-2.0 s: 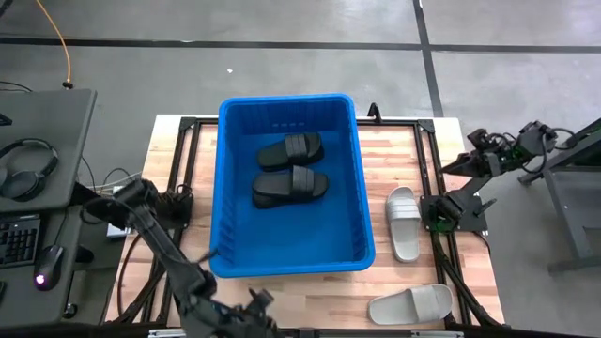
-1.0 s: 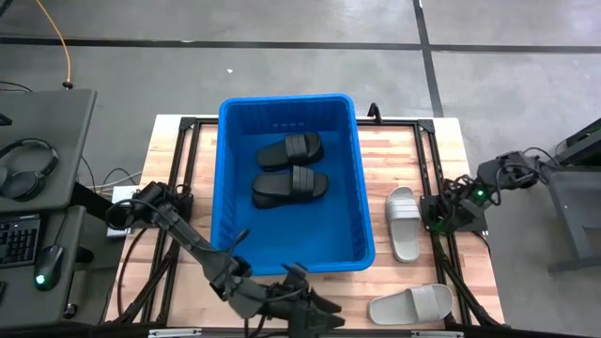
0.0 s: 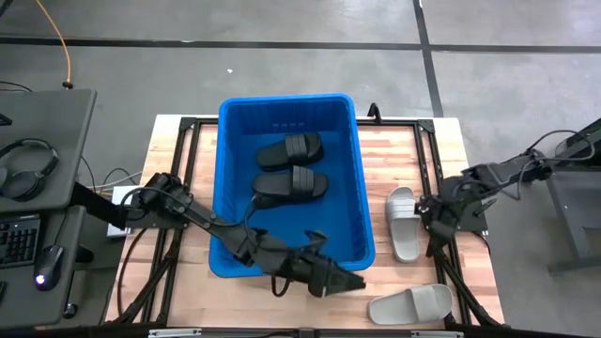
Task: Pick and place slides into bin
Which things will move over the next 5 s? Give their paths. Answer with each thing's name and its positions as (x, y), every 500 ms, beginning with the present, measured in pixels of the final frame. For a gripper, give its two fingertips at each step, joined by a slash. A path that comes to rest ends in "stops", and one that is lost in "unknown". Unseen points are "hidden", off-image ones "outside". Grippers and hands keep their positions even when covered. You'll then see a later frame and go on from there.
white slide sandal: (410, 305) (410, 305) (410, 305) (410, 305) (410, 305) (406, 305) (404, 306) (407, 307) (408, 307) (406, 304) (401, 291)
robot's left gripper: (364, 280)/(366, 286) (372, 265)/(370, 265) (374, 261)/(364, 258) (368, 247)/(351, 240) (362, 250)/(341, 245) (360, 251)/(339, 247) (361, 251)/(338, 247) (362, 249)/(339, 246) (358, 252)/(335, 245) (338, 258)/(313, 245) (343, 264)/(332, 256)
robot's right gripper: (427, 257)/(428, 254) (424, 273)/(430, 266) (408, 281)/(420, 274) (399, 301)/(414, 297) (407, 301)/(422, 299) (411, 297)/(425, 296) (412, 299)/(425, 298) (422, 301)/(423, 301) (424, 305)/(424, 305) (422, 303)/(422, 303) (422, 271)/(422, 271)

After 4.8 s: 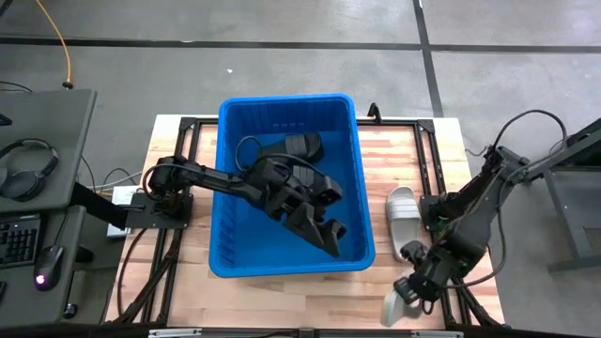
white slide sandal: (404, 302) (396, 274) (386, 265) (378, 272) (374, 270) (373, 261) (371, 253) (368, 252) (364, 251) (364, 249) (367, 243)
robot's left gripper: (337, 259)/(322, 250) (350, 268)/(348, 264) (347, 261)/(353, 260) (348, 259)/(354, 255) (344, 267)/(351, 264) (346, 262)/(352, 262) (342, 260)/(349, 258) (342, 260)/(350, 257) (338, 265)/(339, 265) (330, 265)/(330, 265) (313, 264)/(317, 263)
robot's right gripper: (420, 294)/(420, 294) (418, 258)/(418, 258) (416, 266)/(416, 266) (399, 268)/(399, 268) (397, 256)/(397, 256) (389, 245)/(389, 245) (396, 252)/(396, 252) (392, 249)/(392, 249) (389, 251)/(389, 251) (386, 243)/(386, 243) (381, 237)/(381, 237)

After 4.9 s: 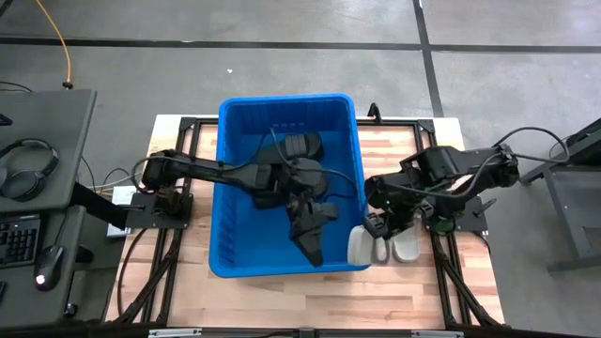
white slide sandal: (368, 245) (362, 237) (317, 204) (310, 220) (298, 209) (297, 220) (296, 226) (288, 230) (277, 235) stops
robot's left gripper: (315, 266)/(320, 266) (290, 246)/(287, 241) (280, 188)/(266, 182) (235, 160)/(205, 157) (227, 155)/(195, 153) (224, 153)/(191, 153) (224, 154)/(191, 154) (224, 154)/(190, 154) (223, 155)/(189, 157) (226, 152)/(193, 157) (261, 126)/(241, 132)
robot's right gripper: (385, 238)/(385, 238) (373, 225)/(373, 225) (327, 204)/(327, 204) (324, 214)/(324, 214) (315, 209)/(315, 209) (313, 220)/(313, 220) (314, 222)/(316, 221) (307, 228)/(319, 224) (291, 222)/(302, 218) (308, 214)/(317, 209) (337, 188)/(347, 183)

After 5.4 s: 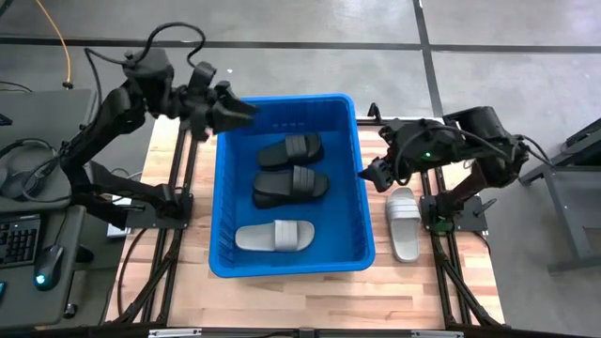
robot's left gripper: (256, 110)/(252, 119) (205, 90)/(211, 105) (195, 93)/(201, 110) (196, 102)/(202, 119) stops
robot's right gripper: (358, 175)/(367, 169) (363, 182)/(372, 175) (367, 172)/(377, 165) (370, 194)/(379, 192) (364, 198)/(370, 198) (373, 199)/(375, 200) (387, 198)/(394, 202) (395, 222)/(405, 228) (389, 221)/(396, 228) (394, 207)/(402, 213) (388, 204)/(394, 211)

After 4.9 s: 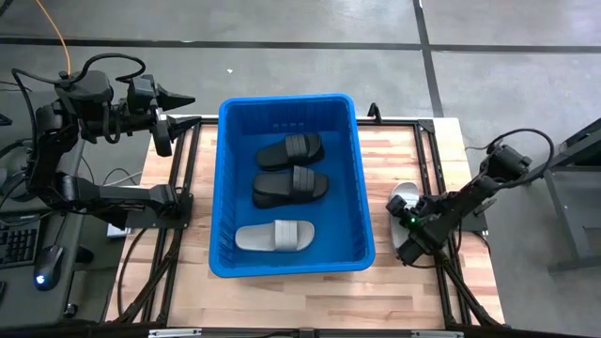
white slide sandal: (404, 219) (401, 218) (399, 216) (394, 215) (387, 216) (381, 205) (387, 188) (397, 166) (380, 159) (353, 154) (336, 141)
robot's left gripper: (196, 102)/(202, 119) (196, 102)/(202, 119) (196, 102)/(202, 119) (196, 102)/(202, 119) (196, 102)/(202, 119) (196, 102)/(202, 119) (196, 102)/(202, 119) (196, 102)/(202, 119) (196, 102)/(202, 119) (206, 101)/(210, 115) (238, 118)/(240, 128)
robot's right gripper: (390, 202)/(397, 209) (384, 203)/(389, 210) (381, 203)/(386, 209) (382, 208)/(383, 208) (374, 206)/(374, 206) (373, 197)/(373, 197) (377, 184)/(377, 184) (394, 156)/(394, 156) (370, 154)/(370, 154) (337, 156)/(337, 156) (330, 138)/(330, 138)

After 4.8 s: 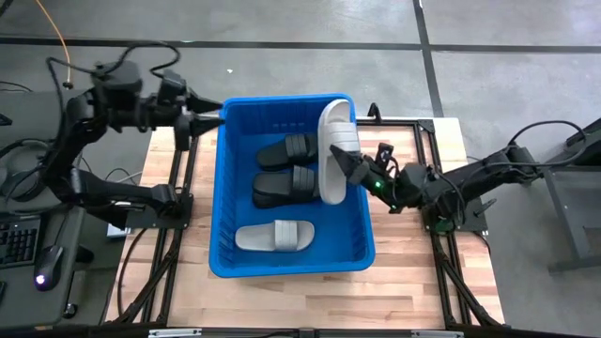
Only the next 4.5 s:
white slide sandal: (337, 151) (335, 126) (308, 116) (291, 105) (288, 105) (281, 109) (267, 130) (257, 175) (267, 207) (269, 211)
robot's left gripper: (221, 108)/(224, 121) (259, 127)/(263, 136) (271, 129)/(277, 137) (274, 127)/(279, 133) (279, 134)/(284, 142) (280, 144)/(281, 146) (253, 154)/(253, 156) (229, 199)/(229, 200) (240, 225)/(239, 227) (241, 226)/(240, 228)
robot's right gripper: (330, 146)/(330, 146) (325, 123)/(325, 123) (289, 114)/(289, 114) (276, 105)/(276, 105) (271, 107)/(271, 107) (268, 116)/(268, 116) (295, 123)/(304, 115) (316, 161)/(322, 150) (306, 173)/(308, 163) (310, 184)/(314, 174)

